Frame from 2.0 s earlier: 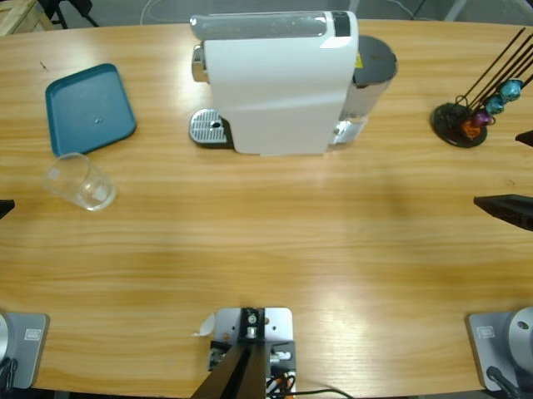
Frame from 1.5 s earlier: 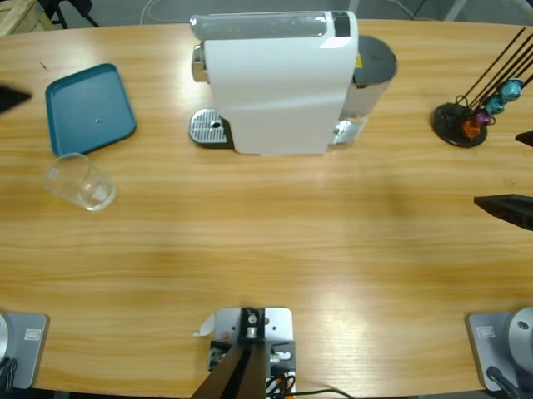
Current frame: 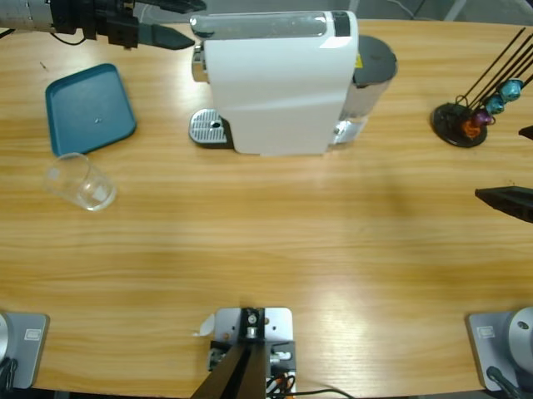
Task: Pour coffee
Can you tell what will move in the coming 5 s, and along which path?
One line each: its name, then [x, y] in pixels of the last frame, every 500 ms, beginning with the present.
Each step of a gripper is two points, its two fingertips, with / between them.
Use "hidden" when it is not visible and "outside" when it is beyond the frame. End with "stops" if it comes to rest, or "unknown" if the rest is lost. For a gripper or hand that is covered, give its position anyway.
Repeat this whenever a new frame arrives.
silver coffee machine lever: [259, 26] [260, 25] [271, 22] [289, 16] [306, 11] [313, 8] stops
blue coffee capsule: [510, 90] [510, 90] [510, 90] [510, 90] [510, 90] [510, 90] [509, 87] [519, 76] [512, 86] stops
robot's left gripper: [178, 25]/[181, 13] [185, 12]/[185, 12] outside outside [62, 62]/[93, 128] [36, 85]/[66, 154] [37, 85]/[67, 153] [42, 88]/[71, 154] [44, 89]/[73, 154] stops
robot's right gripper: [462, 123]/[499, 70] [462, 123]/[499, 70] [447, 116]/[494, 73] [456, 95]/[513, 62] [478, 68]/outside [474, 55]/[502, 55] [474, 53]/[485, 54] [484, 48]/[484, 48] [471, 47]/[521, 57] [479, 44]/[509, 51] [478, 47]/[489, 50]

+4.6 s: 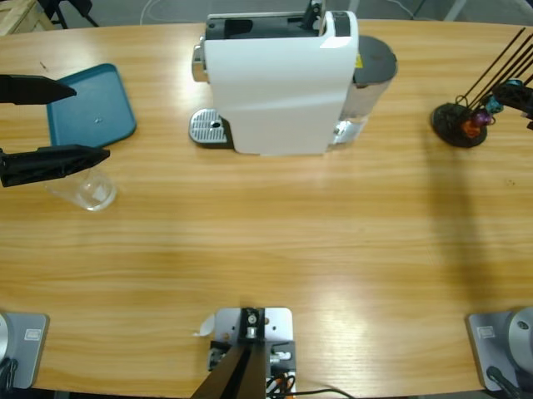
blue coffee capsule: [510, 90] [508, 88] [507, 86] [520, 72] hidden [447, 58] [226, 40] [196, 16] [214, 10] [221, 14] [229, 19]
robot's left gripper: [47, 91]/[77, 154] [47, 91]/[77, 154] [48, 92]/[77, 155] [51, 96]/[78, 159] [53, 100]/[80, 162] [40, 111]/[69, 173] outside/[19, 174] outside/[11, 168] outside/[18, 176] outside/[23, 178] outside/[25, 181]
robot's right gripper: [479, 46]/[502, 51] [478, 47]/[488, 49] [484, 46]/[484, 46] [494, 39]/[494, 39] outside [450, 9]/[450, 9] outside outside outside outside outside

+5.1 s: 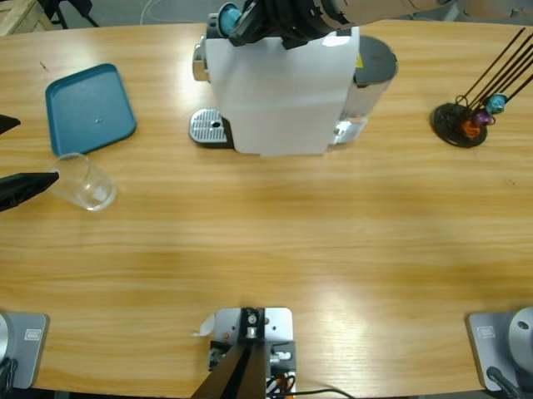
robot's left gripper: outside/[25, 181] outside/[29, 183] outside/[31, 186] outside/[18, 188] outside/[23, 194] stops
robot's right gripper: outside [204, 5]/outside outside outside outside outside outside outside outside outside outside

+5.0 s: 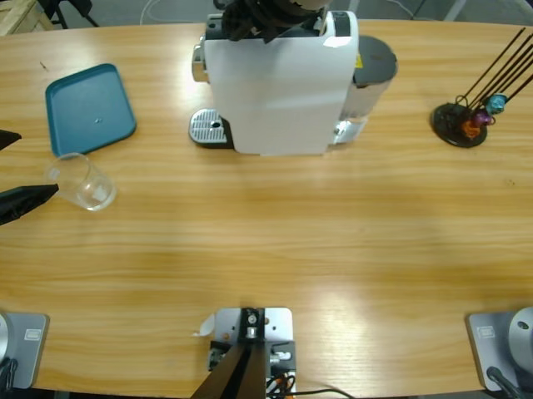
blue coffee capsule: hidden hidden hidden hidden hidden hidden hidden hidden [145, 29] hidden [64, 36]
robot's left gripper: outside/[26, 194] outside/[27, 195] outside/[27, 195] outside/[27, 195] outside/[27, 195] outside/[27, 195] outside/[29, 195] outside/[28, 196] outside/[25, 195] [12, 79]/[29, 108] outside/[7, 73]

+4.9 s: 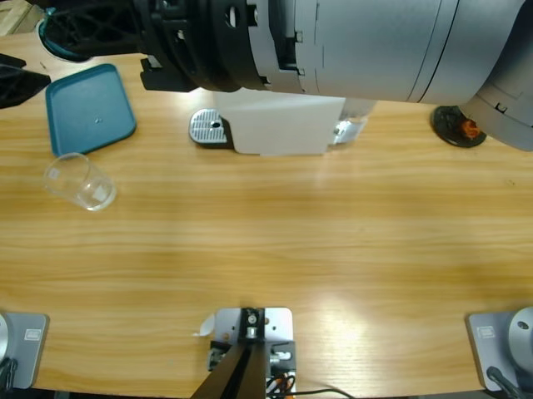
blue coffee capsule: [65, 35] [59, 41] [55, 46] [52, 44] [54, 51] [55, 54] [50, 65] [60, 73] [126, 46] [163, 32] [201, 18]
robot's left gripper: outside/[12, 84] outside outside/[5, 48] outside/[18, 51] [2, 38]/[22, 52] [5, 39]/[25, 53] [6, 37]/[25, 51] [17, 60]/[39, 79] [5, 120]/[33, 165] outside/[12, 185] outside/[13, 182]
robot's right gripper: outside outside outside outside outside outside [60, 22]/[60, 22] [73, 35]/[73, 35] [137, 11]/[137, 11] outside outside

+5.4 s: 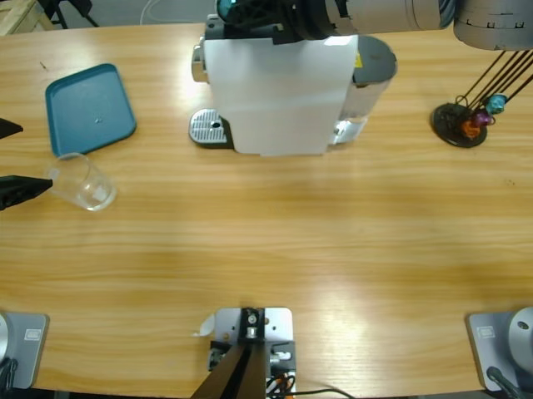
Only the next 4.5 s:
blue coffee capsule: [231, 7] hidden hidden hidden hidden hidden [236, 25] hidden hidden hidden
robot's left gripper: outside/[17, 186] outside/[19, 189] outside/[17, 187] outside/[11, 185] outside/[17, 196] outside/[20, 195] outside/[23, 196] outside/[23, 193] outside/[24, 195] outside/[27, 213]

